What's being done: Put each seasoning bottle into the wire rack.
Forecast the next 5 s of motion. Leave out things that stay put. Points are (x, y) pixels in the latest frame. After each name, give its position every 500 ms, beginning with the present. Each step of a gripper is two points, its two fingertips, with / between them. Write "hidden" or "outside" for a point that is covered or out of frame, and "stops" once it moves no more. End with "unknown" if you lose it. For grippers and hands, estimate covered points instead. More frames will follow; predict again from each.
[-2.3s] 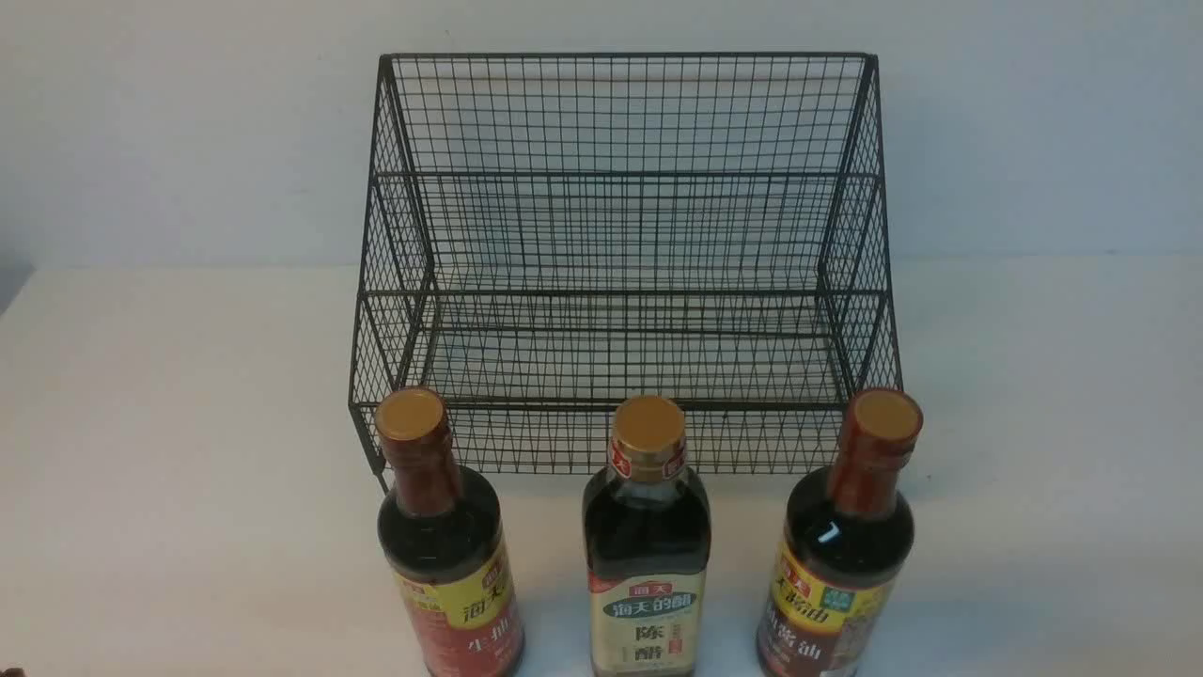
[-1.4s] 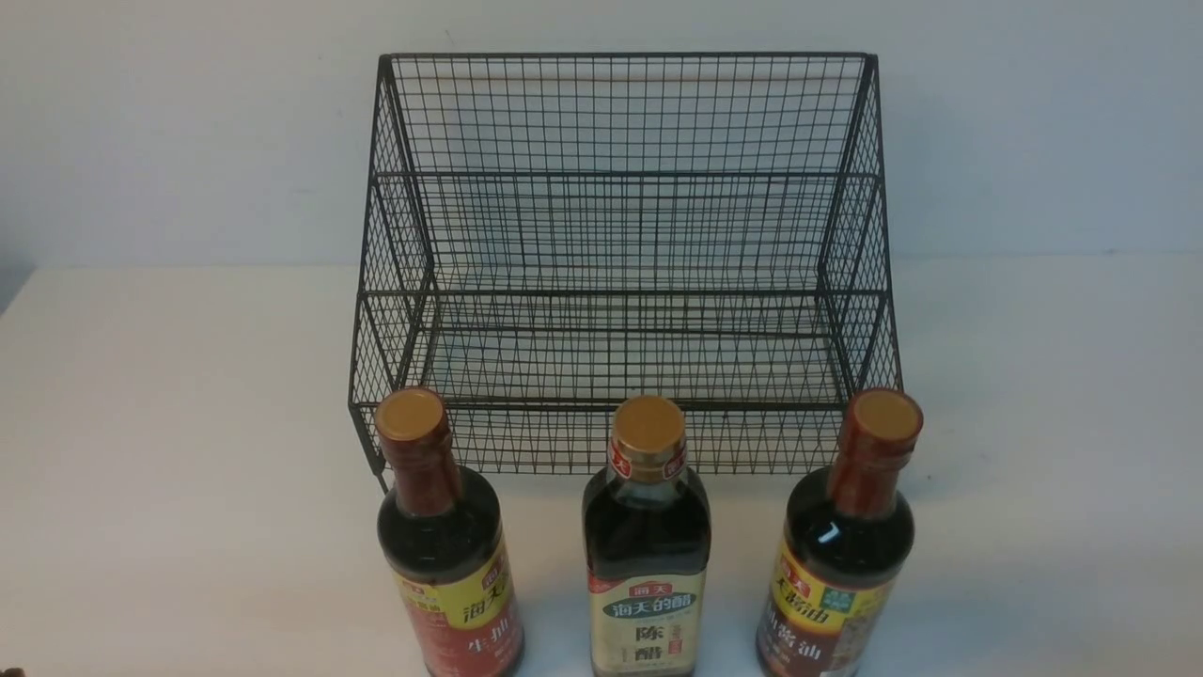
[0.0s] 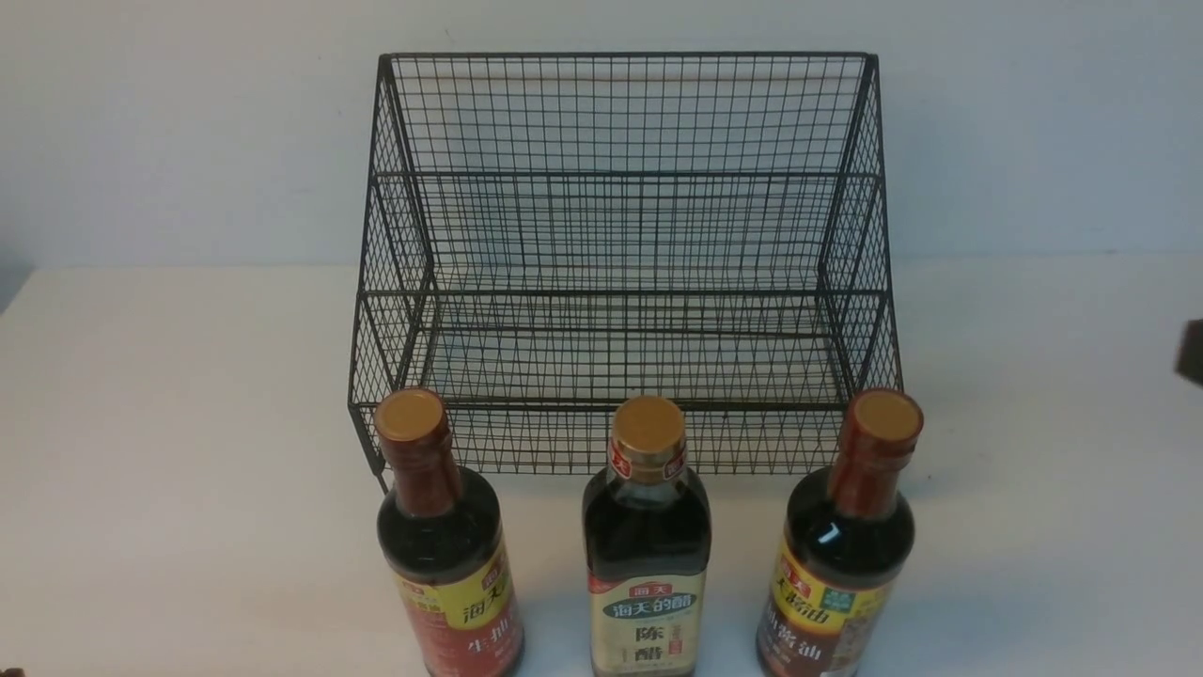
soy sauce bottle with yellow and brown label: (840, 553) (843, 546) (846, 539) (884, 539) (904, 251) (876, 218) (849, 285) (853, 312) (848, 314) stops
robot's right gripper: (1188, 342)/outside (882, 426)/(959, 360) (835, 452)/(900, 406) (873, 480)/(899, 447) (929, 58)/(970, 23) (851, 90)/(890, 61) (827, 187)/(861, 162) (849, 216)/(885, 195) (836, 232)/(899, 205) (939, 172)/(1017, 129) outside

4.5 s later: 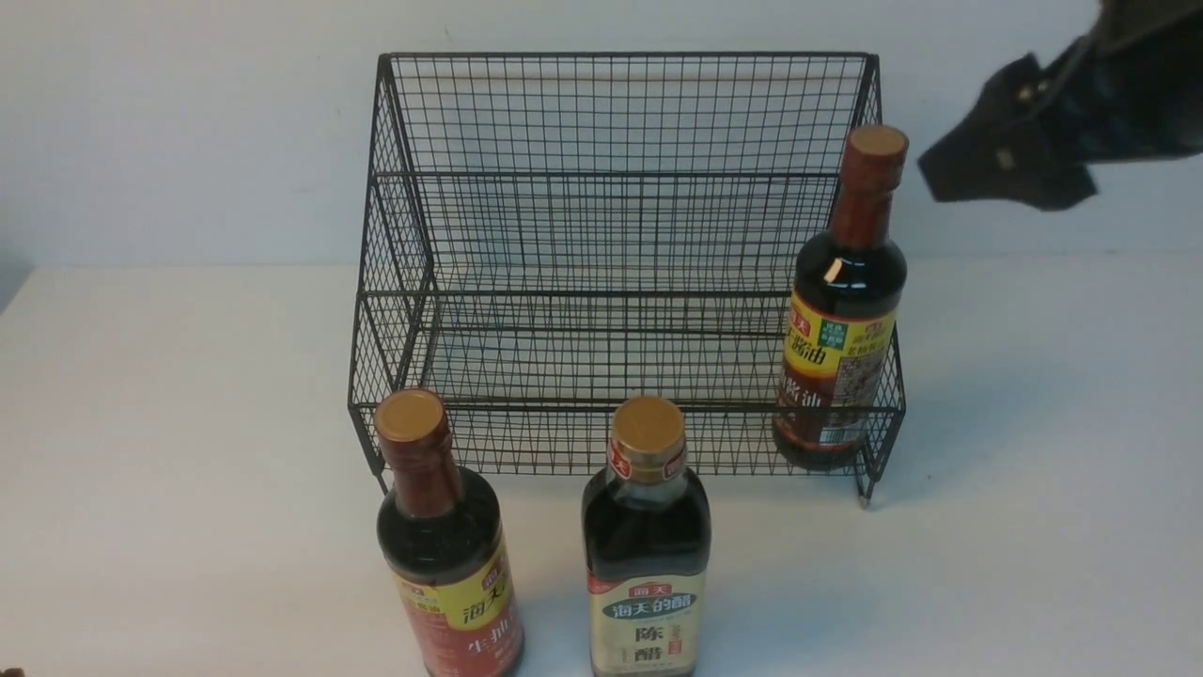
robot's left gripper: outside outside outside outside outside outside outside outside outside (19, 544)/(19, 544) (275, 411)/(326, 439)
robot's right gripper: (939, 172)/(1017, 129) outside outside outside outside outside outside stops

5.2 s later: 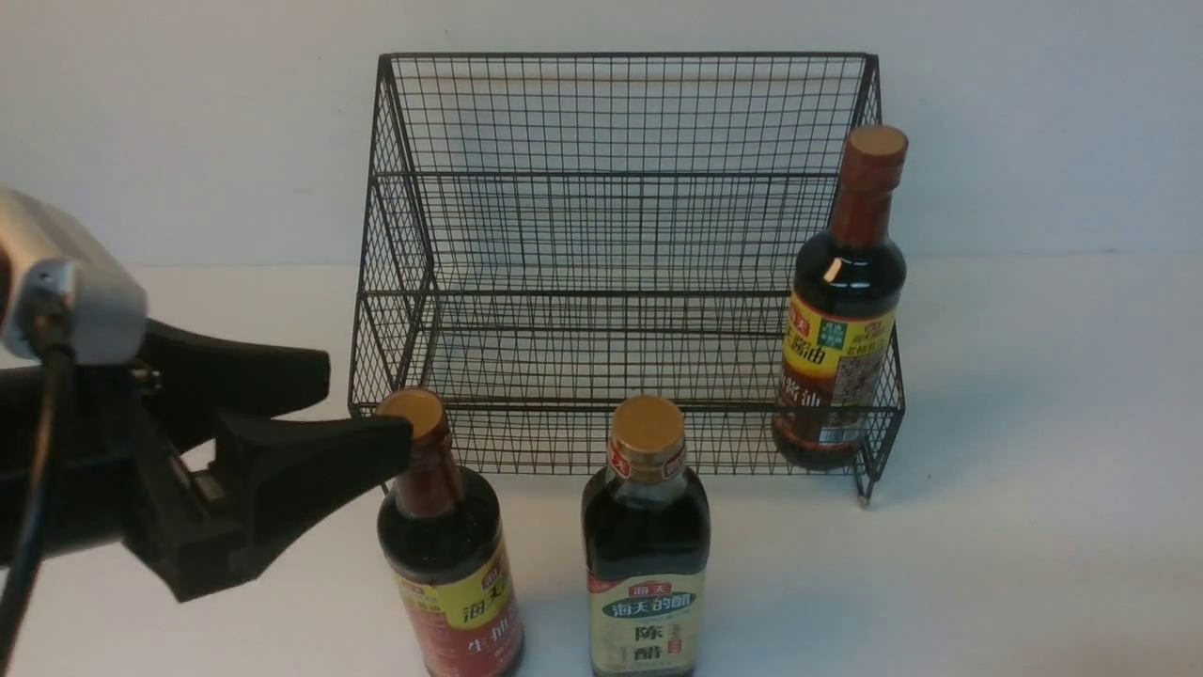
soy sauce bottle with yellow and red label: (447, 553) (447, 553) (444, 537) (429, 442) (397, 218) (383, 254) (387, 295) (390, 304) (393, 312) stops
robot's left gripper: (330, 379)/(396, 437) (384, 360)/(437, 430) (413, 396)/(455, 448) (402, 357)/(424, 388) (340, 37)/(374, 55) (366, 106)/(396, 128) (372, 171)/(399, 193) (364, 206)/(397, 223) (350, 203)/(399, 228) (268, 267)/(325, 299) outside

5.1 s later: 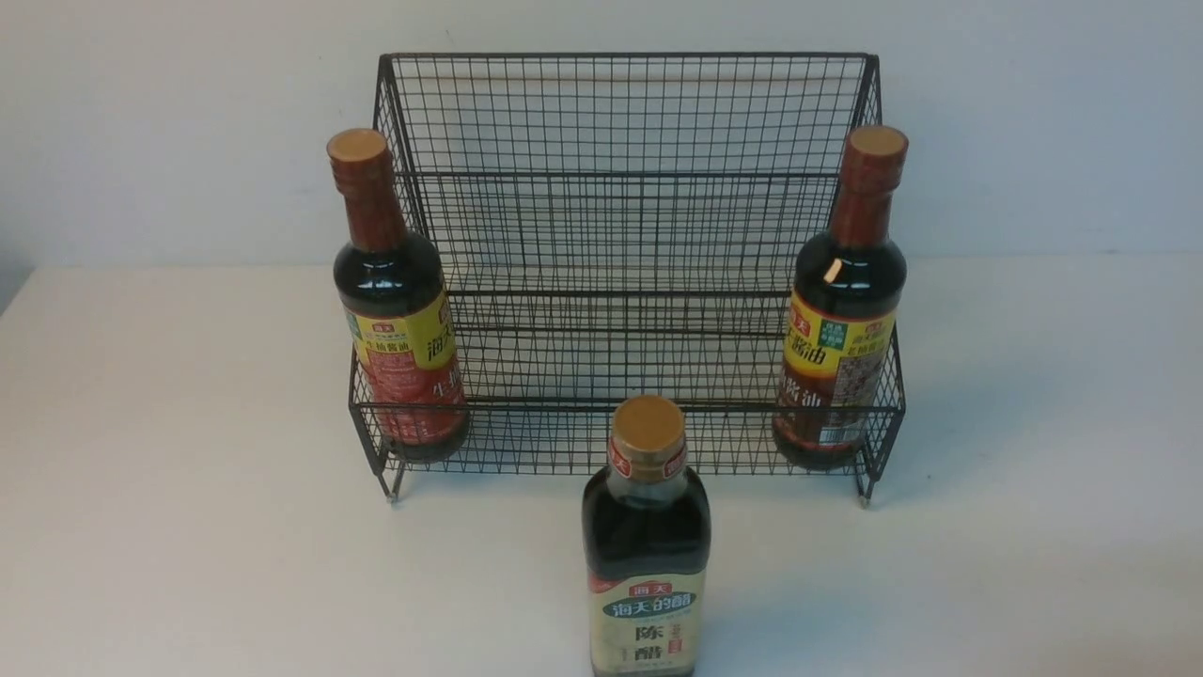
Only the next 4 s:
robot's left gripper: outside outside (33, 595)/(33, 595) (60, 666)/(60, 666) outside stops

